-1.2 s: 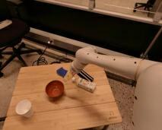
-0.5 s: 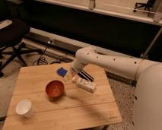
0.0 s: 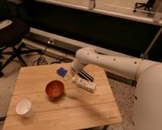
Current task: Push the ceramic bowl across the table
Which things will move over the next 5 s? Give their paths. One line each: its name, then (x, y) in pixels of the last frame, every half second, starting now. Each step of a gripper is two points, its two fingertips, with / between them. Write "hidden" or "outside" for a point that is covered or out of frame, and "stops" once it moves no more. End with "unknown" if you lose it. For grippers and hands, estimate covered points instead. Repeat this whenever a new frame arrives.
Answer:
red-brown ceramic bowl: (55, 89) (55, 89) (55, 89) (55, 89) (55, 89) (55, 89) (55, 89) (53, 90) (43, 85) (36, 86) (32, 84)
robot's right gripper: (63, 80)/(72, 70) (63, 80)/(72, 70) (63, 80)/(72, 70) (63, 80)/(72, 70) (64, 83)/(71, 71) (67, 93)/(70, 78) (63, 97)/(65, 82) (60, 100)/(63, 86) (48, 93)/(51, 80) (39, 93)/(43, 81) (34, 90)/(38, 78)

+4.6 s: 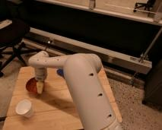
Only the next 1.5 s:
red-brown ceramic bowl: (35, 86) (31, 84) (24, 88) (23, 88)
robot's right gripper: (38, 93)/(42, 80) (33, 90)/(37, 77) (26, 94)/(28, 81) (19, 92)/(21, 79)

